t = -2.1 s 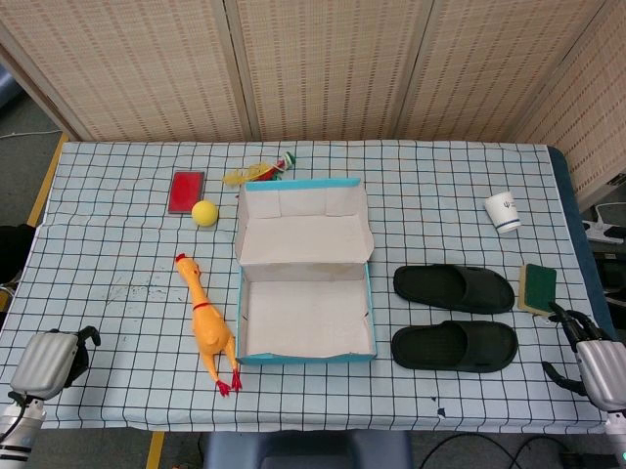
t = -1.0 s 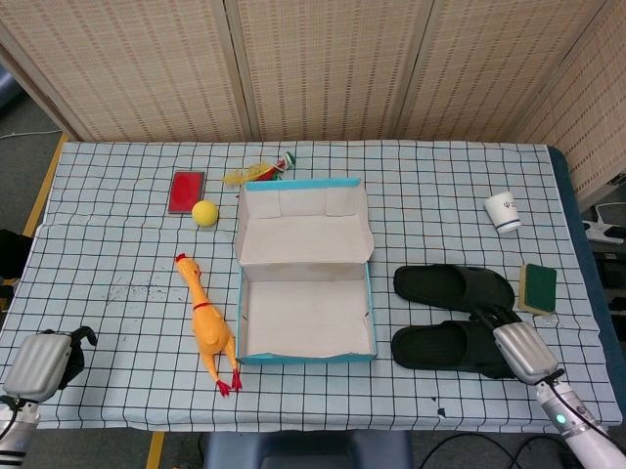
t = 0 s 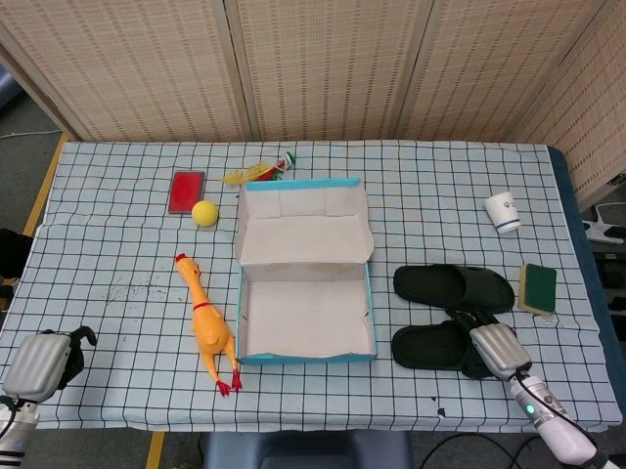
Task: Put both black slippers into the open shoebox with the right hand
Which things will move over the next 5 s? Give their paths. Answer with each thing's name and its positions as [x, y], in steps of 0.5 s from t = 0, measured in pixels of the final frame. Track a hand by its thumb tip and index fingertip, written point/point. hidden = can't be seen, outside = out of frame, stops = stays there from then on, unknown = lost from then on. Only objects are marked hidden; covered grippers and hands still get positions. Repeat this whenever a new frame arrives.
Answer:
black slipper: [455, 347] [460, 347] [469, 335] [438, 323] [345, 320] [314, 326] [322, 320] [313, 316] [311, 316] [321, 318] [321, 318]
right robot hand: [464, 371]/[447, 313] [467, 369]/[456, 323] [477, 362]/[470, 312] [450, 352]/[439, 301] [362, 345]/[341, 296] [328, 348]/[306, 302] [329, 343]/[309, 299] [321, 339]/[302, 294] [323, 339]/[300, 292] [334, 340]/[305, 291] [362, 318]/[334, 256]

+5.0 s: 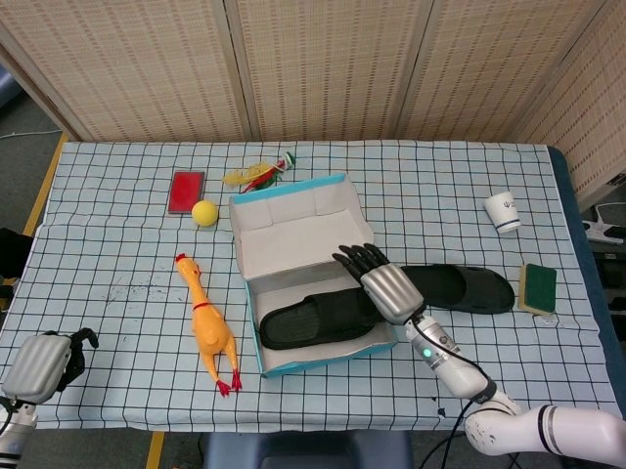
black slipper: [454, 288] [454, 288] [454, 288] [454, 288] [454, 288] [455, 284] [458, 277] [403, 268] [334, 269] [307, 276] [311, 281]
right robot hand: [362, 318]/[334, 256] [445, 309]/[433, 241] [464, 315]/[457, 254] [461, 317]/[455, 259] [458, 314]/[454, 259] [456, 310]/[455, 259] [458, 302]/[459, 253] [415, 303]/[407, 242] [359, 304]/[337, 245] [331, 304]/[306, 252] [331, 304]/[307, 257]

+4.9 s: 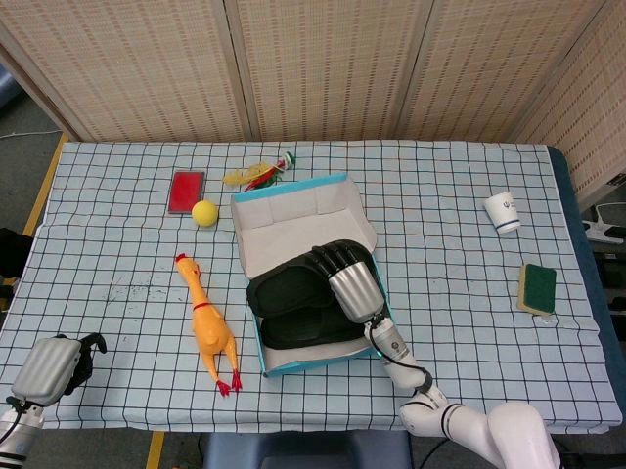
black slipper: [321, 319] [323, 320] [324, 322] [330, 324] [332, 324] [334, 324] [335, 324] [336, 324] [340, 322] [346, 319] [348, 318]
black slipper: [310, 279] [313, 285] [316, 286] [321, 283] [327, 293] [328, 291] [330, 292] [332, 298] [337, 299] [345, 296] [347, 294]
open blue shoebox: [312, 275] [314, 273] [318, 274] [324, 275] [326, 276] [327, 276] [328, 276] [328, 276] [334, 273] [344, 269] [348, 268]
right robot hand: [331, 304]/[307, 256] [332, 306]/[308, 262] [335, 307]/[314, 256] [347, 304]/[323, 248] [351, 312]/[324, 259] [352, 314]/[325, 262] [341, 316]/[317, 271] [324, 325]/[308, 292] [324, 329]/[312, 297] [328, 329]/[317, 300] [343, 329]/[332, 292]

